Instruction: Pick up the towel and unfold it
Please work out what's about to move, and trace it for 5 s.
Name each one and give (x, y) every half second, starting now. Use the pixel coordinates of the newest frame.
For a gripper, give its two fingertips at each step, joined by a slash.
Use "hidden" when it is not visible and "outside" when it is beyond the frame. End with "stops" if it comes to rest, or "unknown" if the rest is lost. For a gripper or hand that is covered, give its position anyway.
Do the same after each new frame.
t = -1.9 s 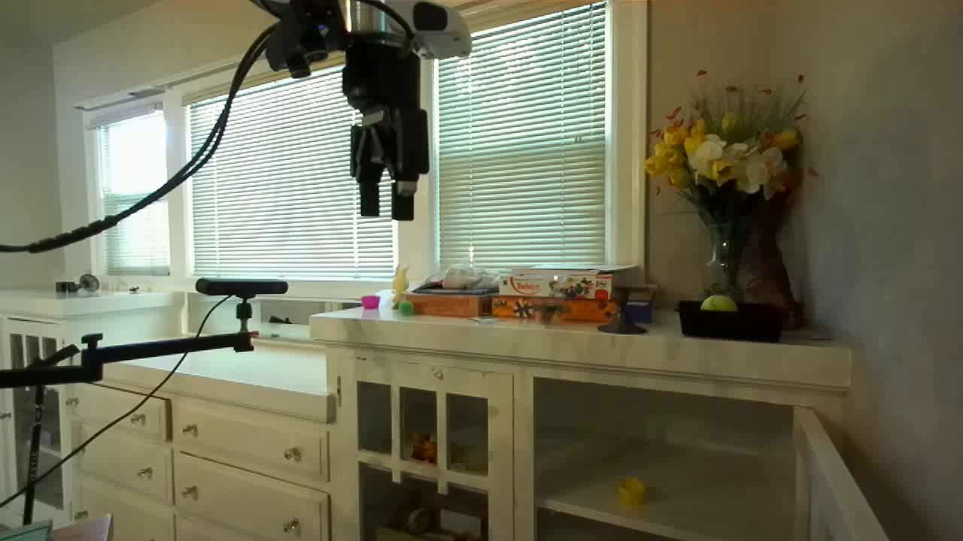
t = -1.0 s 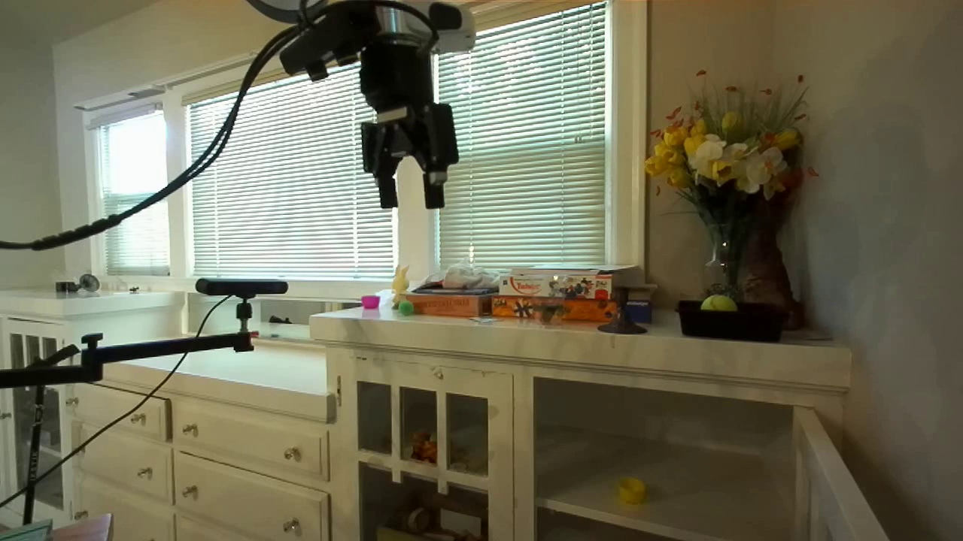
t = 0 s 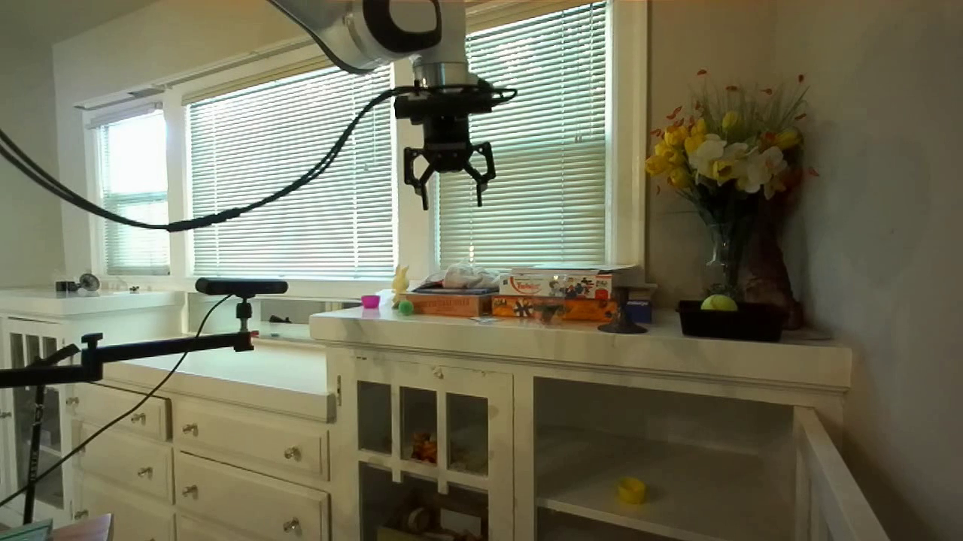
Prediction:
gripper: (480, 206)/(430, 210) (474, 201)/(433, 207) (475, 202)/(437, 206) (477, 206)/(439, 209) (466, 221)/(432, 224) (463, 234)/(432, 239) (469, 247)/(439, 254) (468, 257)/(440, 266) (461, 265)/(443, 272) (454, 269)/(451, 270) (457, 256)/(457, 256)

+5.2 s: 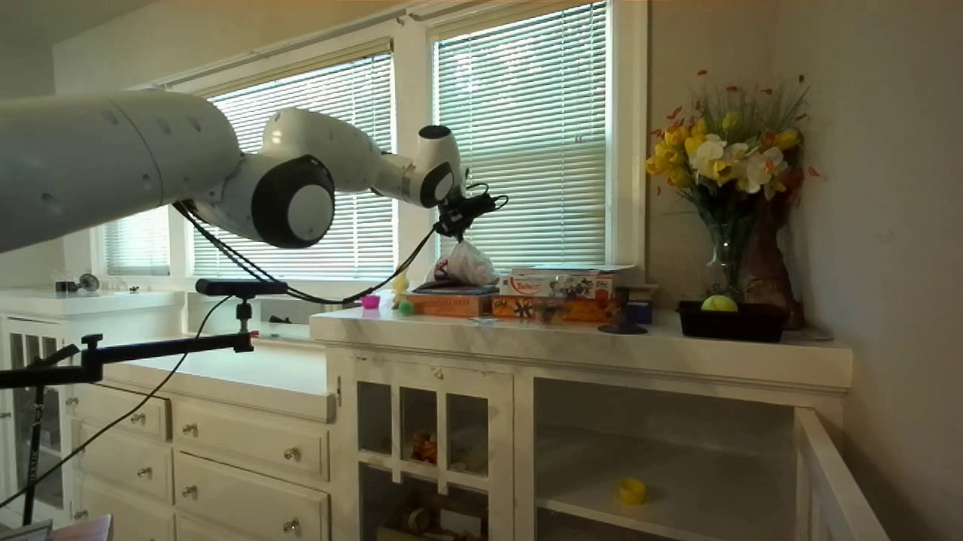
white towel: (469, 266) (470, 245) (480, 222) (492, 207) (514, 186) (510, 188) (489, 210) (454, 222) (416, 226) (413, 227) (456, 234)
gripper: (461, 241)/(460, 241) (468, 195)/(468, 195) (482, 145)/(481, 145) (500, 118)/(499, 119) (521, 85)/(521, 85) (525, 34)/(525, 35) (487, 82)/(486, 83) (427, 89)/(427, 90) (395, 86)/(395, 86) (424, 93)/(424, 94) (474, 117)/(474, 117)

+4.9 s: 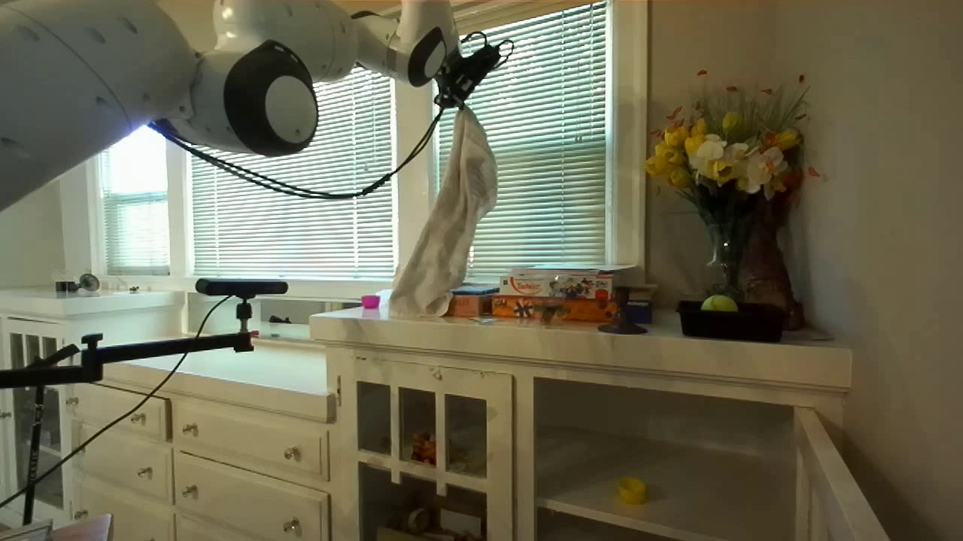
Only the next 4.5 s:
white towel: (448, 225) (475, 256) (486, 261) (493, 269) (500, 276) (506, 283) stops
gripper: (463, 107)/(463, 108) (500, 145)/(500, 146) (525, 158)/(524, 159) (556, 173)/(556, 174) (585, 210)/(582, 211) (563, 195)/(544, 204) (497, 183)/(465, 190) (475, 205)/(441, 204) (476, 223)/(442, 220) (479, 239)/(444, 234)

